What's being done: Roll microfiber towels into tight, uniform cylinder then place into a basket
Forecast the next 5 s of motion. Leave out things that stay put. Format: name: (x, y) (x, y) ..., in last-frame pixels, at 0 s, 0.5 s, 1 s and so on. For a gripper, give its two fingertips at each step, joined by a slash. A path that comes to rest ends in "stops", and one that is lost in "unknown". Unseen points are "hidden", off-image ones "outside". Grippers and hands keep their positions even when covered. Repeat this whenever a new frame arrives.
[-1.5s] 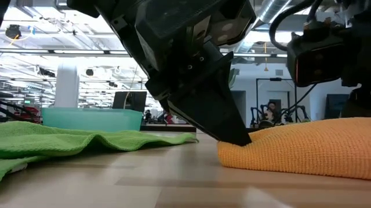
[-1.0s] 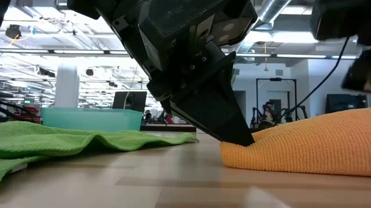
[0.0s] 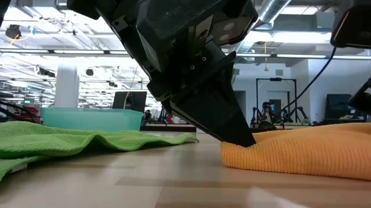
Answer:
robot's left gripper: (239, 170)/(239, 170) (235, 139)/(235, 139) (291, 116)/(291, 116) (267, 163)/(267, 163) (258, 172)/(258, 172) (253, 178)/(253, 178) stops

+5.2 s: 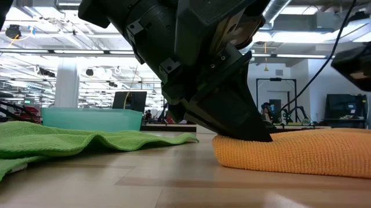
orange microfiber towel: (329, 152) (328, 150) (327, 148) (326, 146) (334, 147) (346, 150) (346, 152) (347, 151) (347, 148) (348, 146) (347, 145)
robot's left gripper: (252, 180)/(252, 180) (247, 151)/(247, 151) (247, 118)/(247, 120) (255, 121)/(260, 139) (254, 166)/(257, 169) (246, 183)/(248, 180) (244, 187)/(252, 178) (232, 188)/(237, 180) (183, 134)/(181, 130) (265, 55)/(269, 52) (270, 137)/(270, 137)

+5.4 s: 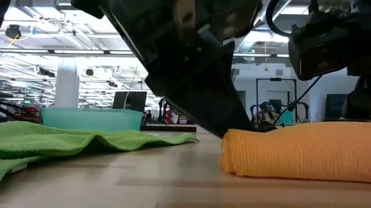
orange microfiber towel: (343, 151) (343, 147) (343, 147) (340, 150) (336, 147) (333, 144) (333, 149) stops
robot's left gripper: (240, 174)/(240, 174) (241, 112)/(241, 112) (303, 127)/(303, 127) (265, 164)/(265, 164) (261, 171)/(261, 171) (259, 171)/(259, 171) stops
robot's right gripper: outside outside outside outside outside outside outside/(342, 137) outside outside/(358, 57) outside/(336, 109) outside

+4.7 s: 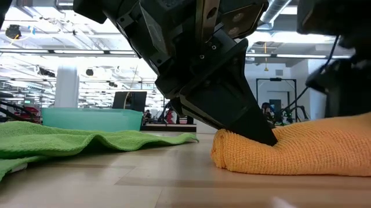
orange microfiber towel: (330, 147) (330, 147) (331, 147) (332, 146) (332, 146) (332, 146) (332, 146) (307, 142) (240, 128) (191, 109) (169, 95)
robot's left gripper: (256, 172)/(256, 172) (256, 172)/(256, 172) (257, 153)/(257, 153) (244, 125)/(244, 126) (251, 120)/(259, 119) (265, 135)/(285, 136) (257, 162)/(264, 167) (243, 163)/(244, 165) (181, 133)/(180, 135) (157, 118)/(156, 119) (142, 99)/(142, 99)
robot's right gripper: outside/(345, 143) outside outside outside outside outside outside outside (260, 134)/(257, 135) (209, 114)/(209, 114) (178, 94)/(179, 94)

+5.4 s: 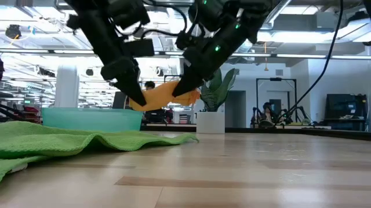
orange microfiber towel: (164, 96) (165, 113) (171, 125) (174, 127) (176, 128) stops
robot's left gripper: (145, 106)/(145, 106) (147, 111)/(147, 111) (150, 129)/(150, 130) (149, 130)/(148, 131) (151, 113)/(149, 114) (177, 111)/(177, 113) (179, 129)/(177, 132) (178, 124)/(176, 127) (176, 134)/(175, 136) (174, 136)/(174, 136) (173, 137)/(172, 137)
robot's right gripper: (174, 95)/(175, 95) (176, 121)/(177, 120) (186, 131)/(187, 130) (188, 132)/(189, 132) (191, 133)/(191, 133) (191, 133)/(191, 133) (193, 135)/(193, 134) (193, 135)/(194, 134) (194, 136)/(195, 135) (194, 137)/(195, 135) (207, 124)/(207, 123)

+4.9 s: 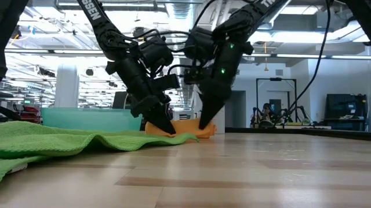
orange microfiber towel: (180, 128) (177, 128) (176, 117) (165, 95) (145, 68) (134, 62) (124, 62) (115, 61) (104, 86) (102, 101) (106, 109)
robot's left gripper: (173, 137)/(173, 137) (171, 135)/(171, 135) (172, 121)/(172, 121) (164, 97)/(163, 98) (143, 71)/(143, 71) (130, 66)/(130, 67) (122, 61)/(122, 62) (112, 63)/(112, 64) (105, 91)/(104, 91) (94, 104)/(93, 104) (104, 111)/(103, 111)
robot's right gripper: (202, 128)/(203, 127) (217, 102)/(217, 103) (226, 99)/(227, 101) (227, 100)/(228, 102) (227, 100)/(228, 102) (227, 100)/(227, 101) (227, 100)/(227, 101) (227, 99)/(227, 101) (227, 99)/(227, 101) (227, 99)/(227, 101) (224, 96)/(224, 98)

